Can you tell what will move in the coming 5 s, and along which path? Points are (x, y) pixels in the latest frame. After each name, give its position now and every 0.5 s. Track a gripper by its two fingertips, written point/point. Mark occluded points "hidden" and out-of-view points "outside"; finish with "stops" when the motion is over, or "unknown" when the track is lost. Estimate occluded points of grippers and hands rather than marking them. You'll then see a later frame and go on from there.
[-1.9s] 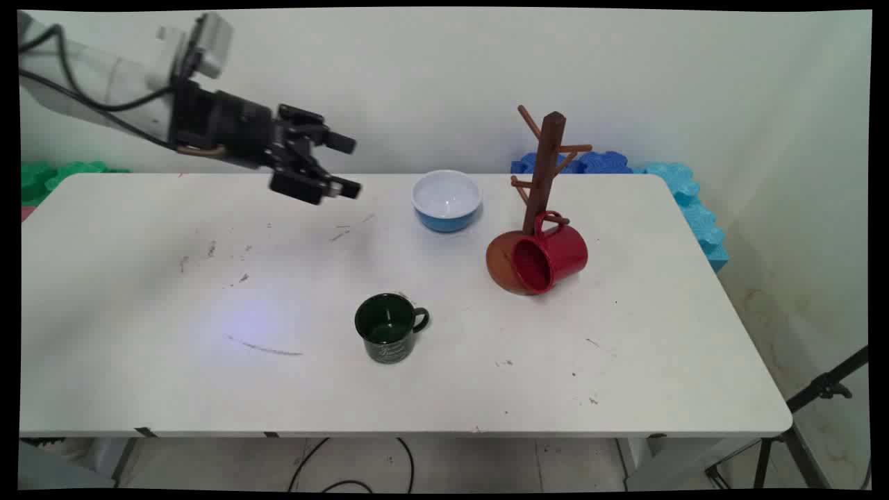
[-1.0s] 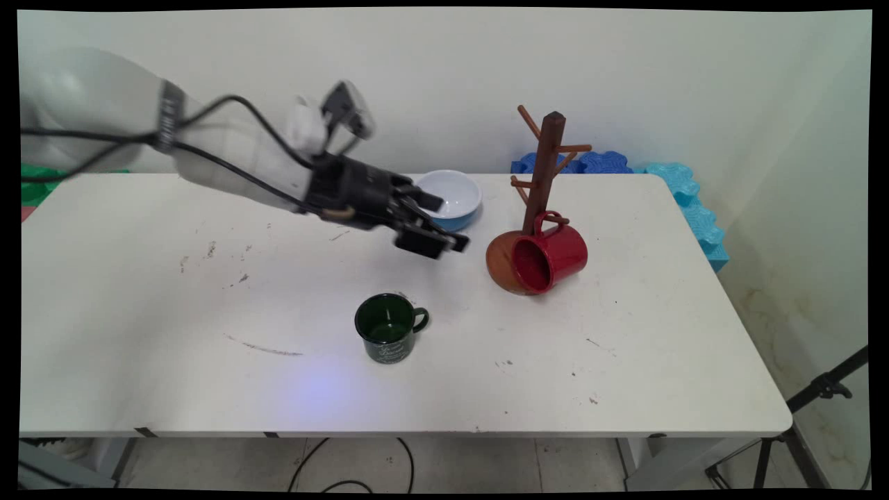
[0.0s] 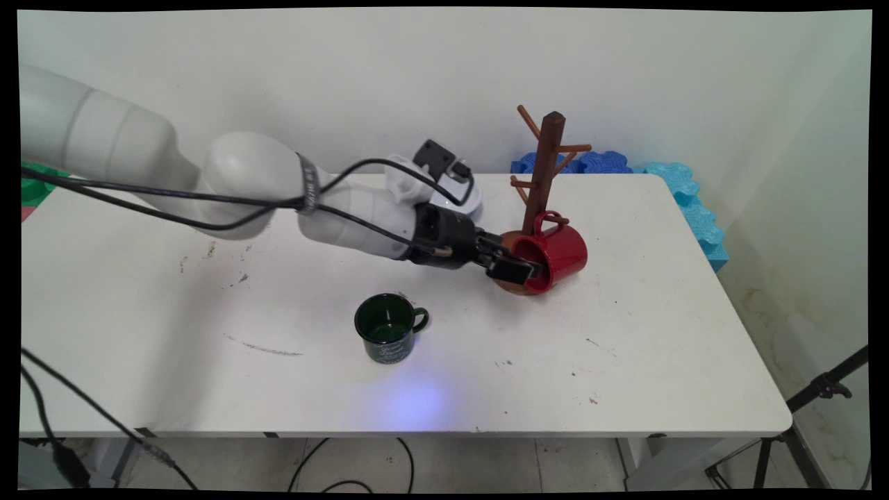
red mug: (550, 256) (550, 256) (550, 256) (550, 256) (550, 256) (551, 255) (557, 250) (559, 243) (564, 243) (567, 247) (548, 267)
black two-finger gripper: (540, 274)/(506, 242) (554, 280)/(520, 250) (568, 286)/(535, 257) (579, 288)/(544, 259) (589, 289)/(554, 260) (592, 284)/(561, 257) (581, 269)/(575, 264) (583, 264)/(577, 258) (588, 263)/(582, 258) (592, 272)/(586, 266) (571, 296)/(566, 290)

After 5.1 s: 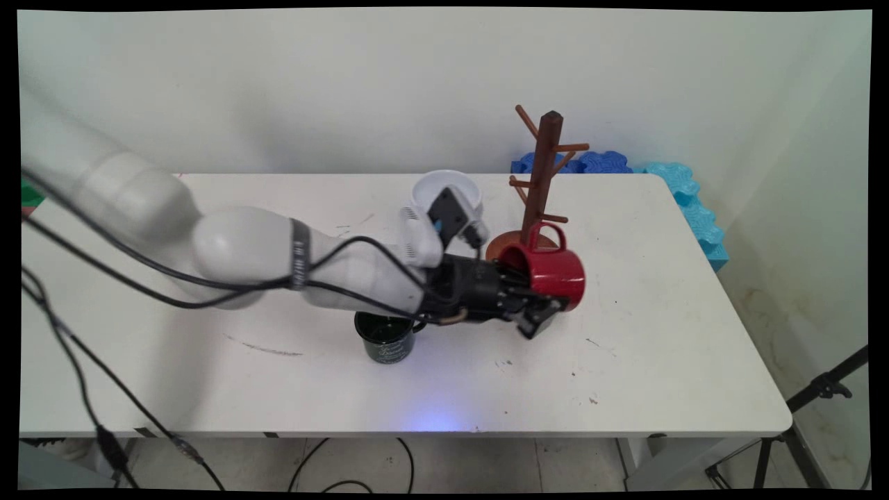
red mug: (543, 272) (508, 247) (468, 217) (422, 207) (379, 203) (370, 204) (366, 216) (372, 225) (380, 230) (383, 235) (386, 240)
black two-finger gripper: (565, 303)/(561, 296) (527, 285)/(524, 277) (483, 260)/(482, 251) (430, 244)/(429, 236) (382, 237)/(382, 229) (366, 234)/(368, 227) (358, 244)/(362, 237) (361, 251)/(365, 245) (368, 256)/(371, 249) (371, 261)/(374, 254) (374, 265)/(376, 258)

